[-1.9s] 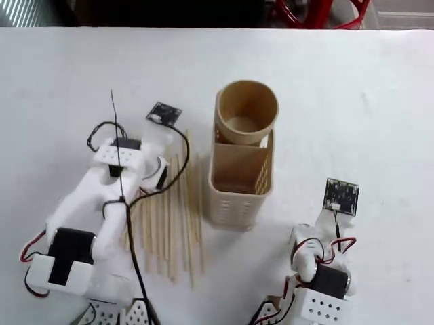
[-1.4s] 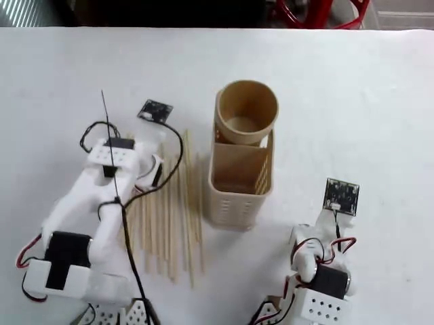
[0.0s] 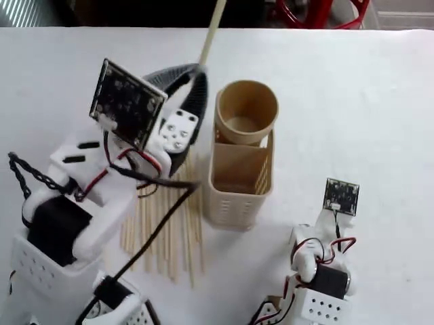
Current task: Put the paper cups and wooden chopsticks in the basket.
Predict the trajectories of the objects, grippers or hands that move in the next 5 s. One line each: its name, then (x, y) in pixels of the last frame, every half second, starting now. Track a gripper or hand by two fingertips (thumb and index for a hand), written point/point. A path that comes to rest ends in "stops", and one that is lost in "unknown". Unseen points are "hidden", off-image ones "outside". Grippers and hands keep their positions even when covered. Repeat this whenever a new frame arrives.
wooden chopstick: (201, 64) (279, 87) (281, 88) (285, 91) (289, 93) (292, 95) (286, 107) (259, 157) (250, 167) stops
left gripper: (197, 65)/(205, 68) (270, 91)/(277, 98) (272, 91)/(279, 99) (276, 94)/(282, 101) (279, 97)/(286, 104) (282, 99)/(289, 106) (281, 98)/(288, 105) (259, 85)/(269, 95) (185, 69)/(197, 75) (138, 124)/(153, 127) (104, 173)/(121, 173)

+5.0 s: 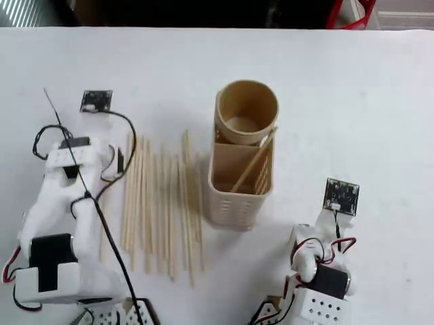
left gripper: (104, 173)/(121, 173) (106, 174)/(127, 175) (106, 175)/(127, 175) (106, 175)/(127, 175) (108, 174)/(129, 176) (111, 174)/(132, 176) (114, 174)/(134, 176) (117, 176)/(137, 178) stops
right gripper: (302, 228)/(310, 230) (302, 228)/(310, 230) (302, 228)/(310, 230) (302, 228)/(310, 230) (295, 227)/(303, 229) (286, 226)/(294, 227) (277, 225)/(285, 225) stops

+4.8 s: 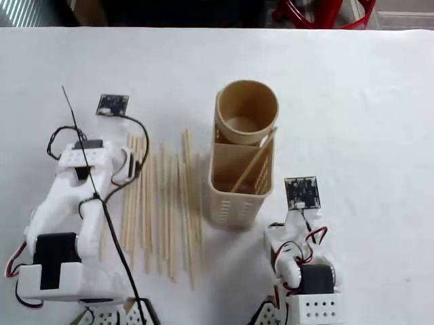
right gripper: (276, 225)/(284, 225) (276, 225)/(284, 225) (276, 225)/(284, 225) (276, 225)/(284, 225) (276, 225)/(284, 225) (276, 225)/(284, 225) (276, 225)/(284, 225) (276, 225)/(284, 225) (276, 225)/(284, 225) (269, 226)/(277, 225) (264, 226)/(272, 225)

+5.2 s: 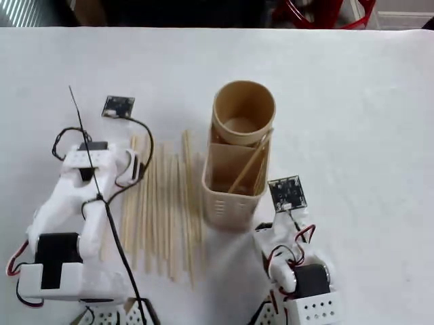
bunch of wooden chopsticks: (130, 192) (124, 192) (121, 192) stops
left gripper: (123, 178)/(140, 181) (121, 178)/(132, 180) (116, 173)/(125, 174) (111, 163)/(119, 164) (106, 154)/(114, 154) (106, 156)/(114, 156) (109, 168)/(117, 169) (103, 176)/(115, 176) (98, 177)/(114, 176) (100, 169)/(115, 169) (112, 178)/(127, 178)

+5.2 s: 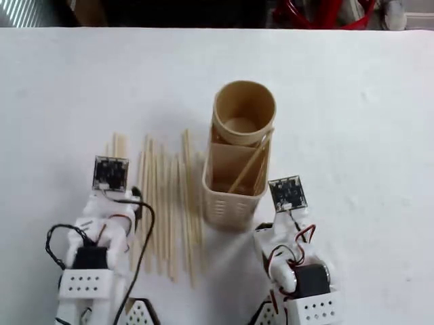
left gripper: (120, 188)/(134, 188) (122, 210)/(137, 211) (123, 220)/(137, 221) stops

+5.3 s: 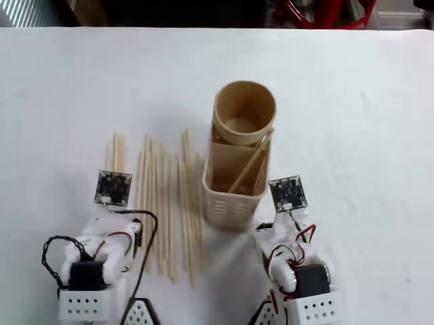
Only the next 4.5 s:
bunch of wooden chopsticks: hidden hidden hidden (56, 235) (95, 212) (115, 206) (124, 204) (130, 203) stops
human hand: outside outside outside (48, 245)/(47, 237) (69, 254)/(78, 223) (88, 266)/(87, 237) (83, 275)/(81, 247) (75, 281)/(75, 253) outside outside

